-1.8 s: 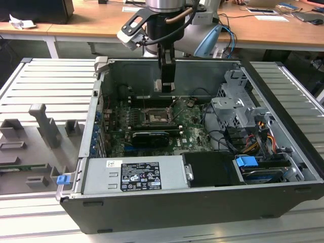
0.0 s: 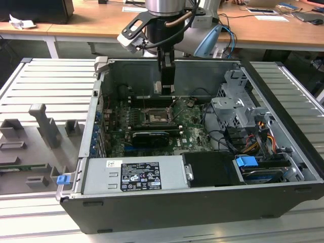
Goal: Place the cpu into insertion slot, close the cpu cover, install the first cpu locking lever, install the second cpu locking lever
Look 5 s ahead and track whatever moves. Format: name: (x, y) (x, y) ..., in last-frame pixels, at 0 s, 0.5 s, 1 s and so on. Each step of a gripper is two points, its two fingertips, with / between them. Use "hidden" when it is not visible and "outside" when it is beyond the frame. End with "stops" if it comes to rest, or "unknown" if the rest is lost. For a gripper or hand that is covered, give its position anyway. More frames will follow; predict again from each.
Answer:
silver CPU chip: (164, 88) (164, 89) (164, 91) (164, 92) (164, 93) (163, 96) (163, 98) (162, 100) (162, 101) (161, 102) (161, 104)
gripper: (166, 96)/(165, 85) (166, 97)/(165, 86) (166, 99)/(165, 88) (166, 99)/(164, 89) (166, 101)/(164, 91) (166, 104)/(164, 93) (165, 106)/(163, 95) (165, 107)/(162, 96) (164, 108)/(162, 98) (164, 110)/(161, 99) (163, 111)/(161, 100)

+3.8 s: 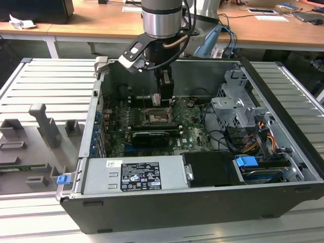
silver CPU chip: (162, 100) (161, 101) (161, 103) (161, 104) (160, 106) (160, 107) (160, 108) (160, 109) (159, 110) stops
gripper: (165, 108)/(162, 97) (164, 109)/(161, 99) (164, 110)/(161, 100) (163, 112)/(161, 101) (163, 113)/(161, 102) (163, 115)/(160, 104) (163, 116)/(160, 105) (162, 117)/(160, 106) (161, 118)/(159, 108) stops

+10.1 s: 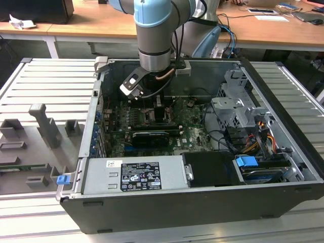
gripper: (160, 123)/(158, 112) (160, 123)/(158, 112) (160, 121)/(158, 109) (160, 118)/(159, 111) (159, 114)/(159, 113) (159, 113)/(159, 113) (159, 112)/(159, 112) (159, 110)/(159, 110) (160, 110)/(160, 109) (161, 109)/(161, 109) (162, 102)/(162, 102)

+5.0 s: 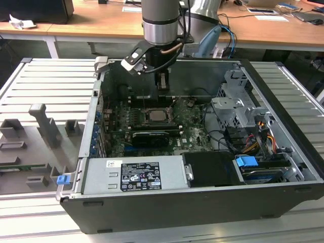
gripper: (162, 102)/(162, 102) (166, 102)/(166, 102) (168, 102)/(168, 102) (173, 102)/(173, 102) (178, 102)/(178, 102) (179, 102)/(179, 101) (180, 101)/(180, 101) (184, 101)/(184, 101) (188, 101)/(188, 101) (190, 101)/(190, 101) (189, 104)/(189, 104)

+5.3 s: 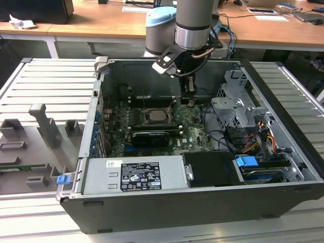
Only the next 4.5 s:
metal CPU socket cover: (174, 108) (171, 107) (170, 107) (168, 107) (158, 115) stops
gripper: (185, 104)/(185, 104) (180, 105)/(180, 104) (178, 105)/(178, 105) (175, 105)/(175, 105) (172, 105)/(172, 105) (168, 107)/(168, 106) (164, 109)/(164, 109) (159, 109)/(159, 109) (157, 110)/(157, 110) (156, 110)/(156, 110)

